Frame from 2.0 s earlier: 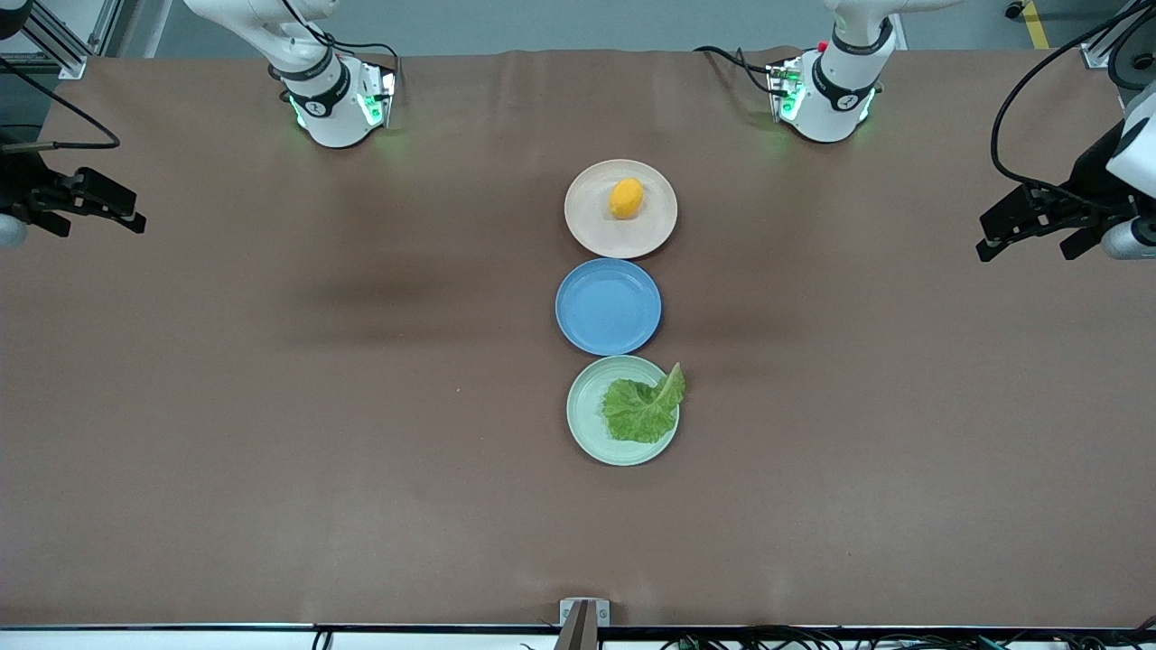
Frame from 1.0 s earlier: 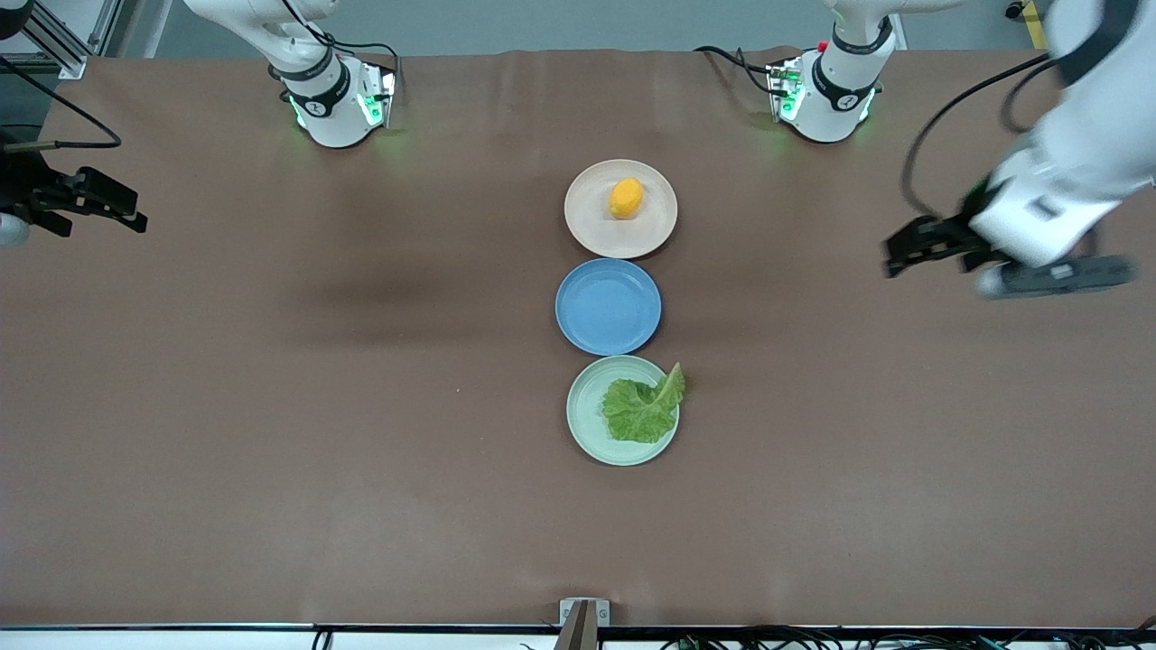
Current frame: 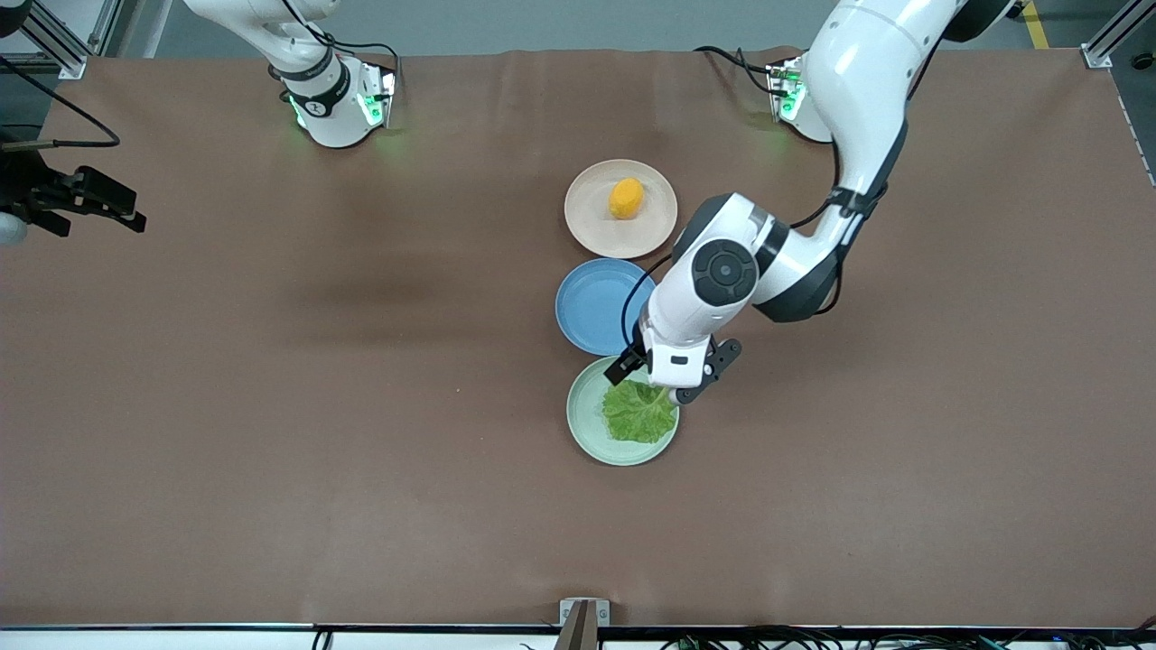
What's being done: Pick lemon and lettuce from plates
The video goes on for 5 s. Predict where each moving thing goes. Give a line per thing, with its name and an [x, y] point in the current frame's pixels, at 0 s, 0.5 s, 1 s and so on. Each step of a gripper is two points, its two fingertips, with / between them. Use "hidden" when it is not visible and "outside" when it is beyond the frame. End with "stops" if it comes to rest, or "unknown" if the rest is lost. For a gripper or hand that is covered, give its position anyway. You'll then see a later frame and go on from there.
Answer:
yellow lemon: [625, 197] [625, 197] [625, 197] [625, 197] [625, 197] [625, 197] [624, 198] [623, 200] [623, 200] [614, 209] [574, 244]
green lettuce leaf: [643, 406] [643, 406] [643, 406] [643, 406] [640, 409] [639, 411] [644, 419] [705, 404] [784, 356] [816, 327] [815, 325]
robot's left gripper: [616, 375]/[653, 341] [608, 403]/[637, 367] [618, 415]/[647, 380] [616, 416]/[643, 384] [621, 411]/[636, 392] [626, 406]/[629, 402] [626, 414]/[628, 411] [685, 399]/[687, 396] [785, 348]/[787, 345] [812, 320]/[813, 317] [809, 321]/[810, 318]
robot's right gripper: [70, 230]/[141, 226] [89, 258]/[155, 256] [151, 279]/[212, 281] [310, 247]/[367, 265] [480, 200]/[528, 222] [565, 186]/[607, 206] [596, 181]/[635, 200] [605, 193]/[643, 212] [607, 193]/[643, 210] [612, 199]/[637, 211] [580, 228]/[609, 240]

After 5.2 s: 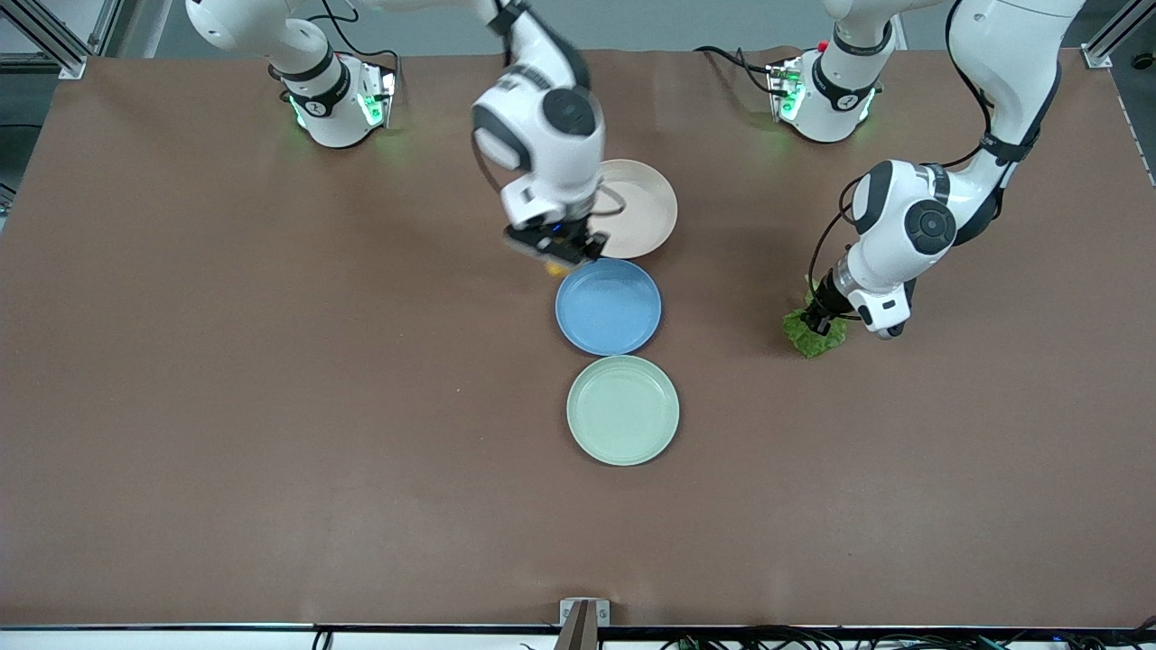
yellow lemon: [560, 256] [468, 279] [377, 302] [285, 325] [304, 325] [320, 324] [327, 323] stops
robot's left gripper: [806, 321]/[807, 318] [811, 343]/[820, 315] [826, 374]/[841, 336] [831, 349]/[876, 332] [895, 318]/[951, 309] [979, 266]/[1045, 259] [1021, 247]/[1095, 239] [1018, 242]/[1094, 237] stops
robot's right gripper: [544, 254]/[575, 266] [408, 317]/[442, 324] [299, 330]/[332, 332] [270, 326]/[302, 326] [298, 325]/[329, 324] [305, 325]/[335, 324] [315, 326]/[344, 325] [304, 329]/[348, 327] [258, 324]/[309, 322] [182, 311]/[242, 310] [113, 305]/[179, 303]

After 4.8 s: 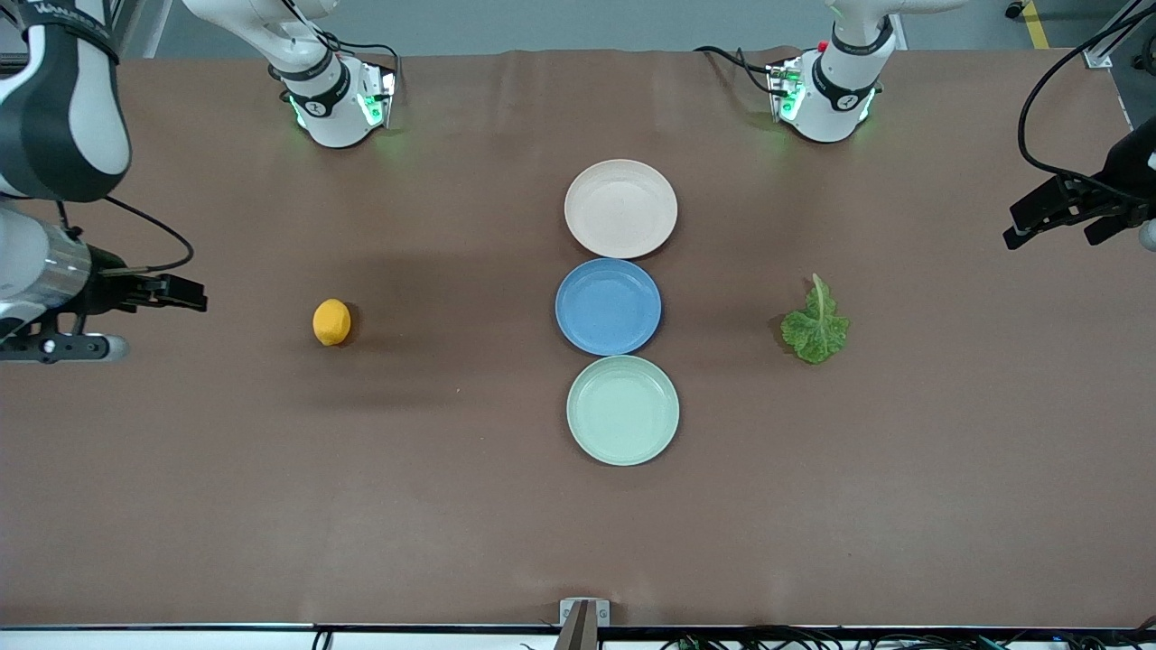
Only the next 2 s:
robot's right gripper: [136, 305]/[201, 304] [87, 306]/[155, 304] [71, 304]/[141, 303] [81, 290]/[150, 288] [78, 266]/[148, 263]

